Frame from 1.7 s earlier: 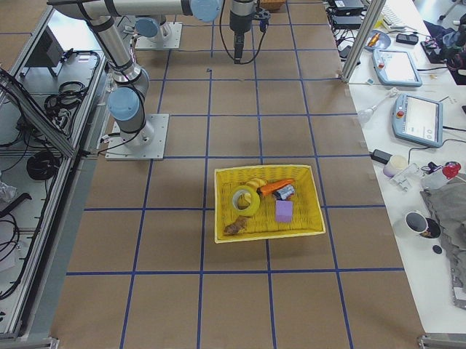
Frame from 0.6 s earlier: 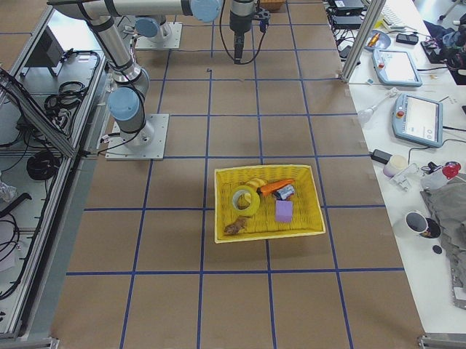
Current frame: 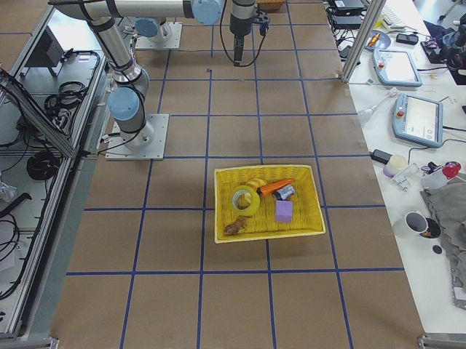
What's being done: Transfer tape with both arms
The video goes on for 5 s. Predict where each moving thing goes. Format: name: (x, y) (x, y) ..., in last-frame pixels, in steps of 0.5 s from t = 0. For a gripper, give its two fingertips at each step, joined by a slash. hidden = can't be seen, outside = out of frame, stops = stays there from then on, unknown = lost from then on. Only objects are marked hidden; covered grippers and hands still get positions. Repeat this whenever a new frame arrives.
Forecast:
yellow tape roll: (245, 201) (245, 201) (245, 201) (245, 201) (245, 201) (245, 201) (245, 201) (246, 201) (251, 192) (258, 182) (260, 136)
robot's right gripper: (237, 51)/(237, 66) (237, 51)/(237, 66) (238, 51)/(237, 66) (242, 54)/(242, 68) (255, 90)/(256, 107) (253, 154)/(253, 175) (247, 177)/(244, 198) (245, 183)/(243, 201) (246, 190)/(245, 194) (257, 168)/(257, 173) (266, 117)/(265, 120)

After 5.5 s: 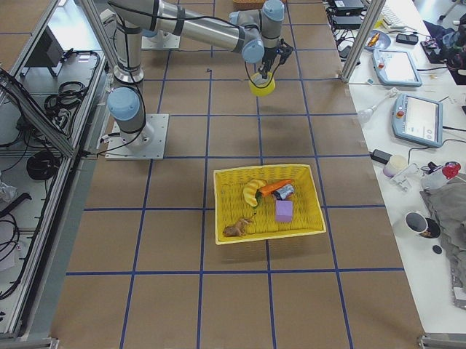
yellow tape roll: (262, 84) (258, 78) (255, 72) stops
robot's left gripper: outside outside outside outside outside outside (263, 19)/(264, 27) (263, 48)/(263, 57) (257, 60)/(258, 70) (254, 66)/(254, 75) (257, 67)/(257, 70)
robot's right gripper: (267, 73)/(265, 76) (265, 59)/(262, 62) (261, 63)/(259, 65) (260, 65)/(255, 69) (271, 54)/(260, 65) (267, 59)/(261, 74) (255, 56)/(253, 70) (251, 55)/(249, 70) (250, 54)/(248, 69) (249, 54)/(247, 67) (245, 55)/(243, 68)

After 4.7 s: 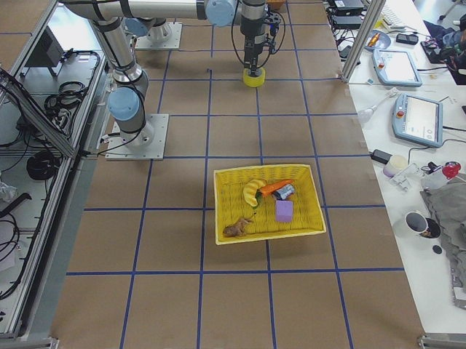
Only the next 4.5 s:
yellow tape roll: (254, 76) (257, 72) (273, 20) hidden hidden hidden hidden hidden hidden hidden
robot's left gripper: (254, 70)/(253, 74) (262, 58)/(262, 61) (273, 18)/(274, 20) outside outside outside outside outside outside outside

